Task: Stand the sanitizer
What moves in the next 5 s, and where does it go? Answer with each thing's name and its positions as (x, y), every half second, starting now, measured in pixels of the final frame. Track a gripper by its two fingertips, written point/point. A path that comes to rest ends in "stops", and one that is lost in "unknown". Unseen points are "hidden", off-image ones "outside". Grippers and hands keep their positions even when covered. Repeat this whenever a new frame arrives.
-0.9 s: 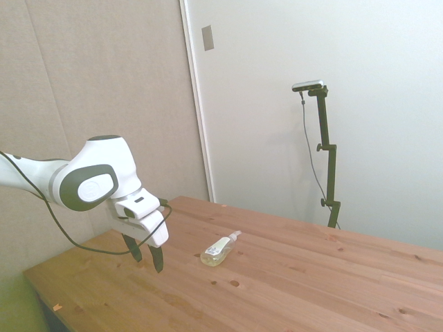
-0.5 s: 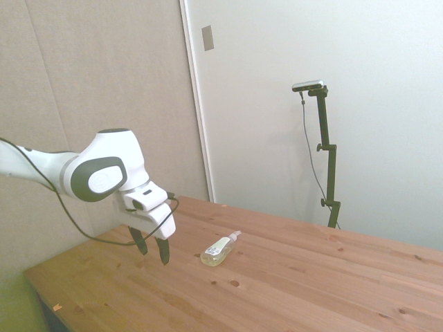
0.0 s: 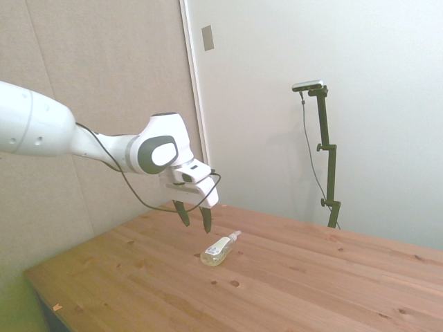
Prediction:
clear sanitizer pump bottle: (219, 250) (219, 250) (219, 250) (219, 250) (219, 250) (220, 245) (224, 234) (233, 221) (236, 219) (233, 221) (233, 222)
gripper: (209, 229)/(191, 223) (231, 225)/(214, 221) (241, 234)/(225, 229) (245, 238)/(229, 233) (246, 239)/(232, 235) (242, 239)/(236, 236) (243, 225)/(242, 224) (240, 197)/(239, 196) (238, 195)/(237, 194) (234, 199)/(232, 199) (231, 203)/(230, 202)

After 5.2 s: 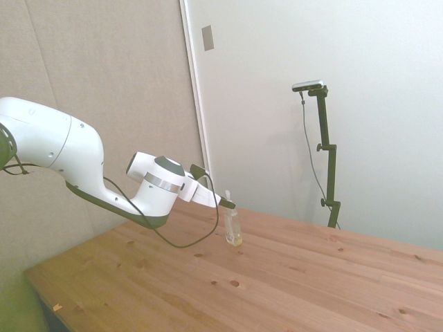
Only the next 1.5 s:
gripper: (230, 203)/(228, 202) (228, 201)/(216, 195) (219, 200)/(206, 193) (210, 203)/(196, 197)

